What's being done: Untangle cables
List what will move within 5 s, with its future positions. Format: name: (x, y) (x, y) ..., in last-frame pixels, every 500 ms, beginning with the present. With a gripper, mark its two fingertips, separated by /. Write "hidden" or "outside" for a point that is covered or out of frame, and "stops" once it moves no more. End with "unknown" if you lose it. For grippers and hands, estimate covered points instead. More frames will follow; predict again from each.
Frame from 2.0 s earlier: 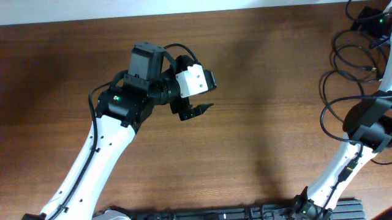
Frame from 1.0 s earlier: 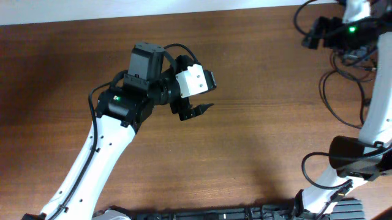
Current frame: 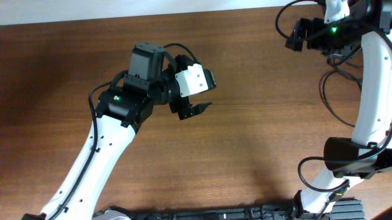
robot's left gripper: (200, 68)/(210, 103) (194, 74)/(205, 108) (187, 90)/(198, 120) (160, 103)/(178, 131) (126, 105)/(157, 121) (108, 123)/(141, 126) (100, 131)/(134, 130) stops

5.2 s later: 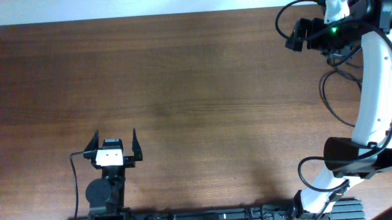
robot's right gripper: (286, 45)/(318, 51) (287, 38)/(320, 44) (271, 62)/(302, 64) (264, 92)/(292, 91) (262, 118)/(289, 116) (265, 123)/(293, 121) (268, 128)/(296, 126) (273, 120)/(304, 117) stops

